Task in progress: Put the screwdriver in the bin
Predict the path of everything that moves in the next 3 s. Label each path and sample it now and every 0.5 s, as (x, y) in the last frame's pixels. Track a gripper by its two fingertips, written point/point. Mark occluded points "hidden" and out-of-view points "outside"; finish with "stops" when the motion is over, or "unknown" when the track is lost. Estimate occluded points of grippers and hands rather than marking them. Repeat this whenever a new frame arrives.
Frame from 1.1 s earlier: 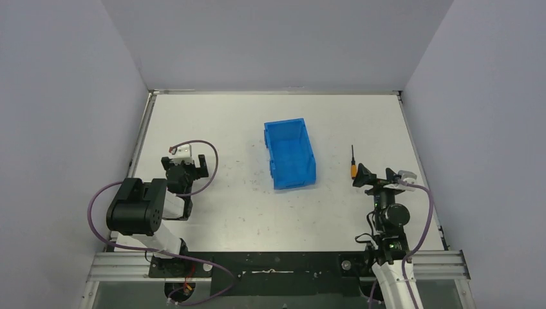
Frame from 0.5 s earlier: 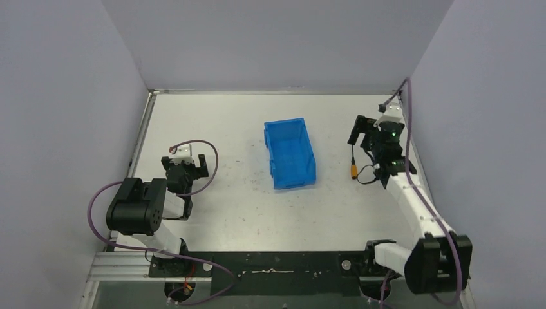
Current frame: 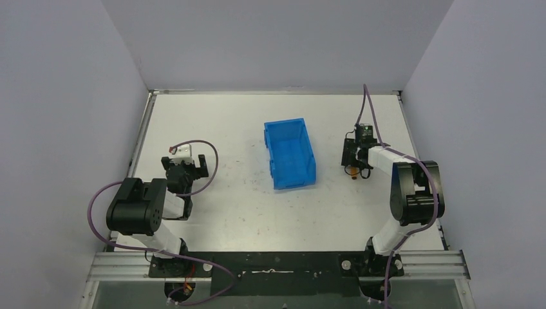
orange-handled screwdriver: (353, 164) (339, 156) (302, 128) (290, 154) (287, 164) stops
right gripper: (344, 165)/(369, 166) (337, 159)/(344, 160) (301, 137)/(309, 137) (289, 160)/(296, 157) (279, 163)/(304, 159) (293, 144)/(331, 142) (347, 169)/(387, 173)

